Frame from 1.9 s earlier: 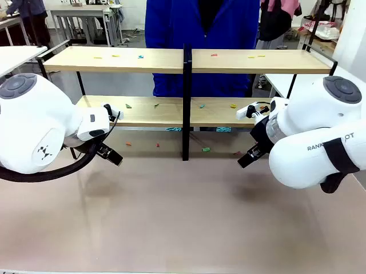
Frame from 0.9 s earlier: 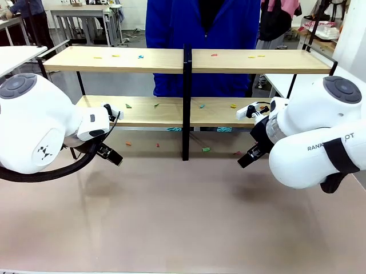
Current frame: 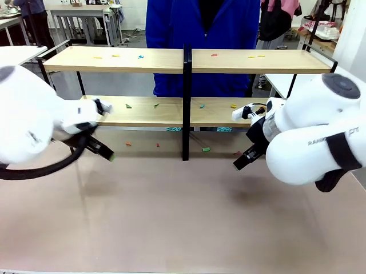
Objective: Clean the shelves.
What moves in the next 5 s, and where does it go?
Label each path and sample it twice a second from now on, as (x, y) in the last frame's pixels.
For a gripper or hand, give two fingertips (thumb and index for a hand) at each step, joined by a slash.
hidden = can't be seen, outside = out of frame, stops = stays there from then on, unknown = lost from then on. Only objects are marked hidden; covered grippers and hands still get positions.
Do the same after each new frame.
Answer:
turquoise microfiber duster: (224, 127) (224, 127) (224, 127) (224, 127) (225, 127) (225, 127) (215, 72) (210, 24) (228, 7) (235, 3) (241, 4)
hand on the right: outside outside outside outside outside outside outside (222, 30)/(220, 39) (220, 0)/(217, 6) (226, 2)/(223, 9) (230, 3)/(226, 11)
robot's left gripper: (113, 159)/(95, 147) (24, 144)/(21, 130) (61, 147)/(52, 134) (56, 145)/(47, 133) (30, 120)/(26, 102) outside outside (36, 63)/(20, 51) (41, 67)/(26, 57) stops
robot's right gripper: (254, 153)/(235, 166) (290, 124)/(270, 135) (278, 137)/(258, 148) (278, 135)/(258, 147) (285, 125)/(265, 136) (360, 89)/(335, 101) outside/(352, 80) outside/(345, 81) outside/(343, 77) outside/(356, 65) outside/(357, 63)

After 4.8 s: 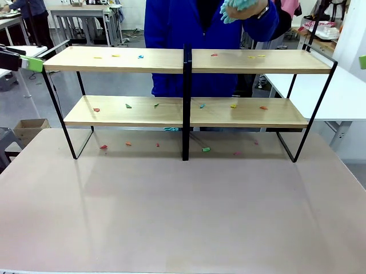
turquoise microfiber duster: (240, 1) (243, 8) (246, 13) (248, 13) (249, 14) (250, 15) (250, 15) (250, 15) (249, 15) (248, 15) (251, 13)
robot's right gripper: outside/(362, 59) (364, 58)/(343, 71) (364, 56)/(343, 70) outside/(360, 44) outside/(358, 43) outside/(359, 42) (331, 33)/(313, 20) (318, 32)/(300, 15) (270, 34)/(255, 7) (260, 29)/(246, 9) (258, 29)/(251, 19)

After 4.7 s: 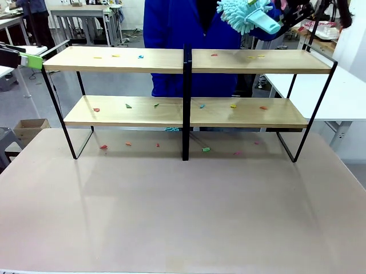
turquoise microfiber duster: (247, 15) (254, 12) (262, 10) (269, 7) hidden hidden hidden hidden hidden (352, 20) (326, 96)
turquoise microfiber duster: (173, 127) (174, 127) (176, 127) (178, 127) (173, 126) hidden hidden hidden (205, 96) (193, 91) (187, 36)
hand on the left: outside outside outside outside (166, 129)/(162, 130) (165, 129)/(159, 130) (172, 116)/(167, 118) (179, 103)/(175, 107) (184, 90)/(180, 94) (180, 68)/(177, 72) (167, 19)/(162, 25)
hand on the right: outside outside outside (232, 95)/(237, 99) (237, 128)/(240, 130) (237, 129)/(241, 131) (230, 116)/(232, 119) (223, 103)/(223, 107) (212, 92)/(212, 98) (192, 92)/(193, 98) outside
robot's right gripper: (255, 24)/(252, 19) (254, 26)/(253, 25) (258, 29)/(256, 25) (299, 14)/(297, 10) outside outside outside outside outside outside outside

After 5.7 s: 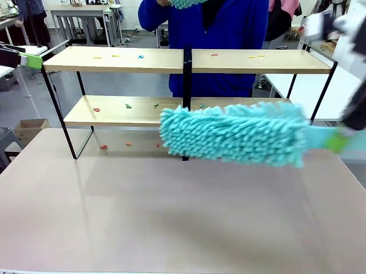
turquoise microfiber duster: (269, 136) (229, 152) (211, 145) (239, 144) (307, 149) (274, 146) (212, 145) (173, 138) (159, 124) (164, 112) (167, 111)
turquoise microfiber duster: (184, 0) (178, 5) (174, 19) (153, 27) (118, 33) (83, 32) (78, 13) (128, 49) (146, 83) (148, 85) hidden
yellow paper scrap: (98, 58) (98, 58) (98, 58) (95, 58) (91, 58) hidden (66, 145) stops
yellow paper scrap: (116, 55) (116, 55) (116, 55) hidden hidden hidden (69, 130) stops
hand on the left: (170, 1)/(166, 5) outside (163, 2)/(160, 10) (152, 6)/(146, 12) (133, 11)/(123, 12) (111, 13)/(101, 10) (108, 7)/(104, 9) (129, 31)/(125, 34) outside outside outside
robot's right gripper: (325, 147)/(324, 148) (267, 162)/(265, 164) (240, 155)/(237, 157) (282, 155)/(279, 156) outside (353, 166)/(352, 168) (223, 159)/(219, 161) (214, 157)/(210, 159) (176, 144)/(171, 145) (177, 126)/(173, 127) (180, 127)/(175, 127)

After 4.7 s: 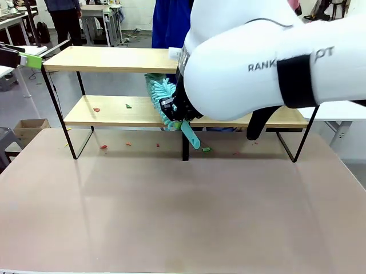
turquoise microfiber duster: (168, 108) (167, 112) (143, 116) (123, 120) (105, 129) (113, 129) (167, 90) (293, 27) hidden hidden hidden
turquoise microfiber duster: (156, 84) hidden (172, 126) (176, 124) (194, 98) (201, 84) (200, 90) (218, 91) (249, 92) (280, 93) (279, 85)
red paper scrap: (96, 110) (96, 110) (96, 110) (88, 112) (79, 148) (77, 170) stops
green paper scrap: (128, 106) (128, 106) (122, 107) (98, 113) (80, 152) (78, 175) stops
blue paper scrap: hidden hidden hidden (202, 106) (202, 106) (202, 106) hidden hidden hidden hidden (315, 140)
yellow paper scrap: hidden hidden (233, 106) (233, 106) (233, 106) (233, 106) (233, 106) (237, 106) hidden hidden (288, 142)
orange paper scrap: hidden hidden (263, 108) (263, 108) (263, 108) (263, 108) (263, 108) (263, 108) hidden hidden (292, 151)
hand on the left: outside outside outside outside outside outside outside outside (249, 72)/(246, 75) (262, 74)/(258, 79) (253, 74)/(248, 77)
robot's right gripper: (181, 125)/(177, 125) (175, 129)/(171, 129) (152, 136)/(148, 136) (134, 140)/(130, 141) (137, 136)/(134, 138) (169, 130)/(167, 132) (210, 119)/(209, 120) (359, 31)/(358, 32) outside outside outside

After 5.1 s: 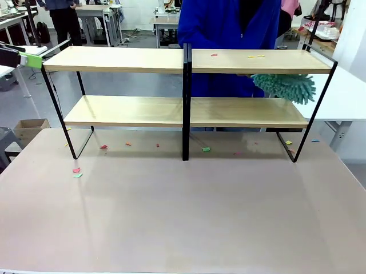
turquoise microfiber duster: hidden (361, 1) (337, 183) (335, 200) (286, 186) (253, 174) (243, 164) (235, 162) (232, 165) (256, 164) (285, 170)
turquoise microfiber duster: (277, 83) (233, 89) (172, 126) hidden hidden hidden (188, 88) (212, 52) (208, 8) (205, 38) (245, 39)
green paper scrap: (206, 150) (206, 150) (206, 150) (206, 150) hidden hidden hidden hidden hidden hidden (263, 138)
hand on the left: (249, 73)/(245, 76) (209, 87)/(205, 92) outside (168, 128)/(165, 130) (166, 128)/(163, 130) (168, 116)/(165, 118) (177, 85)/(173, 90) (187, 34)/(181, 40) (196, 10)/(192, 17) (214, 17)/(206, 22) (238, 19)/(230, 27)
robot's right gripper: outside outside outside outside (321, 204)/(319, 206) (293, 195)/(290, 196) (268, 173)/(265, 173) (257, 181)/(254, 182) (249, 187)/(246, 187) (268, 185)/(265, 184) (283, 182)/(279, 179)

